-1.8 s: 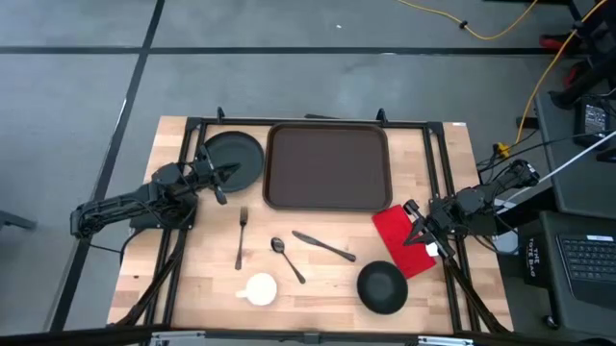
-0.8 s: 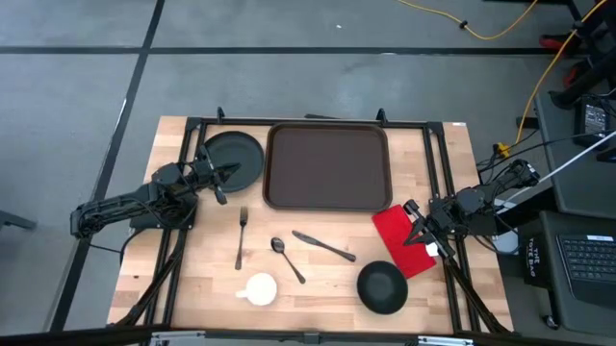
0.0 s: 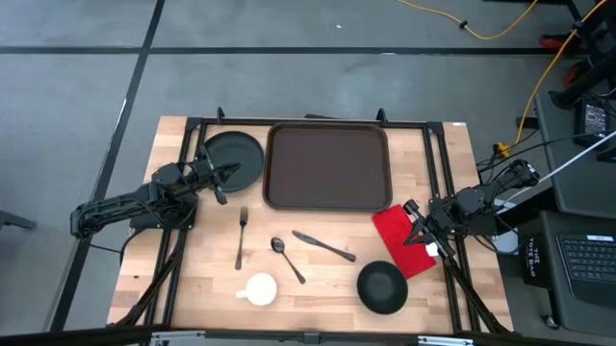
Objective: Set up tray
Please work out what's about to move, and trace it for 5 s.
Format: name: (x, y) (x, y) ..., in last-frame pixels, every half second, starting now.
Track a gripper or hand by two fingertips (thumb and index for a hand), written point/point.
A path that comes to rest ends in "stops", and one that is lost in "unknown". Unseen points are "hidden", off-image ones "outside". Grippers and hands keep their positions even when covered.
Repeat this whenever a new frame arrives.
robot's left gripper: (241, 165)/(241, 166) (241, 165)/(241, 166) (241, 165)/(241, 166) (241, 164)/(241, 165) (242, 170)/(242, 170) (246, 185)/(246, 185) (253, 193)/(253, 193) (253, 195)/(253, 195) (256, 200)/(256, 201) (266, 212)/(266, 212) (267, 244)/(267, 244)
robot's right gripper: (405, 246)/(404, 245) (405, 246)/(404, 245) (398, 235)/(398, 234) (392, 213)/(392, 212) (390, 200)/(390, 199) (381, 200)/(382, 199) (377, 207)/(377, 206) stops

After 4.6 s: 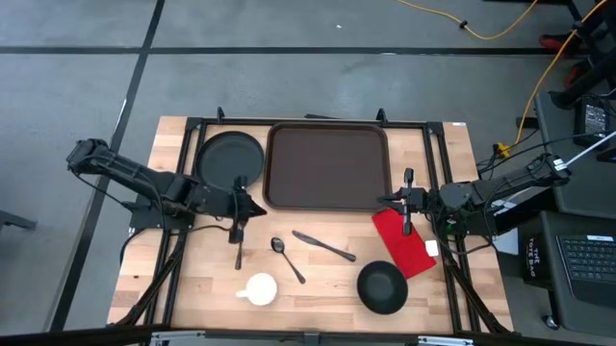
white mug: (260, 289) (260, 289) (260, 289) (260, 289) (260, 289) (260, 289) (260, 289) (260, 289) (262, 262) (266, 218) (269, 173)
robot's left gripper: (267, 215)/(267, 215) (266, 247)/(266, 247) (252, 277)/(252, 277) (251, 280)/(252, 283) (253, 272)/(257, 282) (255, 273)/(258, 283) (260, 267)/(262, 277) (262, 270)/(263, 273) (256, 261)/(256, 261) (263, 193)/(263, 193) (269, 156)/(269, 156)
robot's right gripper: (376, 201)/(376, 200) (373, 204)/(373, 203) (367, 204)/(367, 203) (366, 204)/(366, 203) (366, 204)/(366, 203) (366, 204)/(366, 203) (366, 204)/(366, 203) (366, 204)/(366, 203) (366, 204)/(366, 203) (367, 190)/(368, 190) (366, 181)/(366, 180)

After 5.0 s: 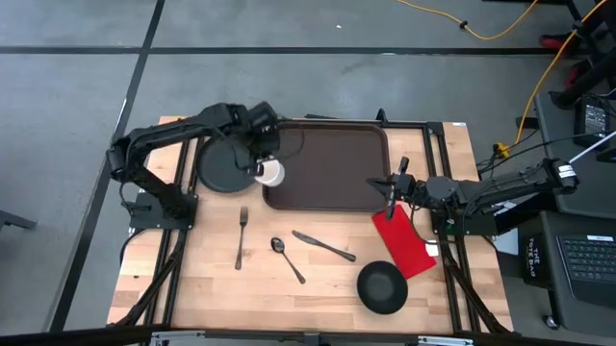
white mug: (269, 173) (276, 148) (286, 136) (291, 132) (291, 136) (291, 136) (288, 136) (290, 134) (293, 131) stops
human hand: outside (223, 339)/(227, 331) (241, 314)/(243, 303) (244, 308)/(245, 296) (245, 309)/(247, 298) (246, 306)/(249, 294) (248, 304)/(251, 292) (250, 301)/(253, 290) (253, 298)/(256, 286) outside outside
robot's left gripper: (269, 156)/(269, 156) (279, 133)/(279, 133) (289, 123)/(289, 123) (294, 118)/(294, 118) (295, 121)/(295, 121) (294, 122)/(294, 122) (292, 123)/(292, 123) (296, 118)/(296, 121) (294, 111)/(293, 117) (295, 103)/(294, 110) (288, 99)/(288, 104)
robot's right gripper: (366, 181)/(366, 180) (366, 164)/(367, 164) (369, 157)/(369, 156) stops

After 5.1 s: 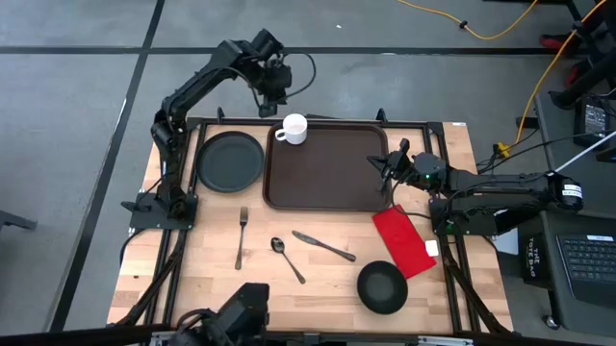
robot's left gripper: (286, 102)/(286, 106) (286, 113)/(286, 113) (296, 126)/(296, 126) (276, 138)/(276, 138) (256, 152)/(256, 153) (253, 156)/(253, 157) (241, 170)/(245, 177) (244, 180)/(248, 188) (242, 184)/(246, 192) stops
robot's right gripper: (367, 158)/(367, 157) (367, 161)/(368, 160) (368, 166)/(369, 165) (366, 170)/(366, 169) (366, 170)/(366, 169) (365, 172)/(365, 172) stops

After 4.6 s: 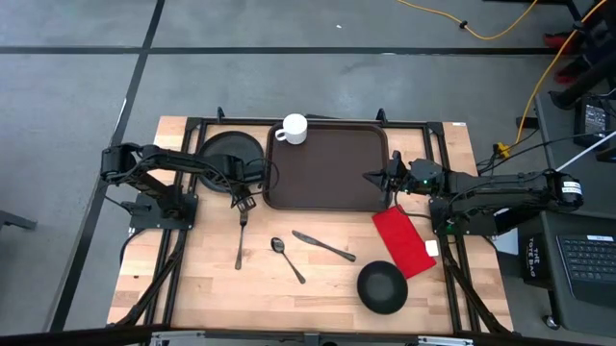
dark round plate: (230, 161) (230, 160) (231, 158) (236, 158) (259, 167) (282, 176) (300, 182) stops
robot's left gripper: (240, 186)/(243, 193) (239, 188)/(241, 193) (240, 188)/(240, 188) (239, 180)/(239, 180) (252, 180)/(252, 180) (274, 207)/(274, 207) (288, 217)/(287, 217) (287, 213)/(287, 213) (288, 207)/(288, 207) stops

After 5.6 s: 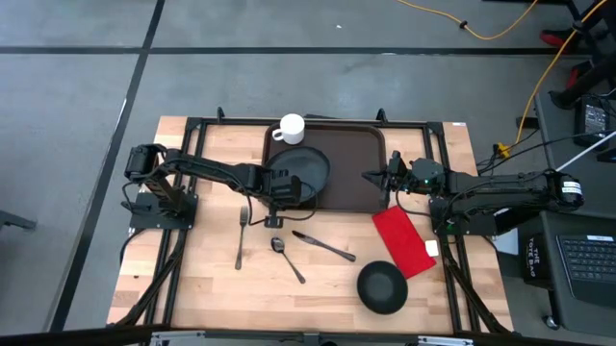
robot's left gripper: (287, 203)/(287, 204) (288, 200)/(287, 206) (282, 199)/(281, 205) (286, 195)/(286, 195) (296, 199)/(296, 199) (296, 198)/(296, 198) stops
robot's right gripper: (362, 175)/(362, 174) (361, 177)/(361, 176) (361, 177)/(361, 176) (359, 182)/(360, 181) (365, 202)/(365, 201) (376, 230)/(376, 230) (389, 260)/(389, 260) (397, 277)/(398, 277) (400, 277)/(401, 274) (395, 276)/(401, 268) (393, 273)/(399, 266)

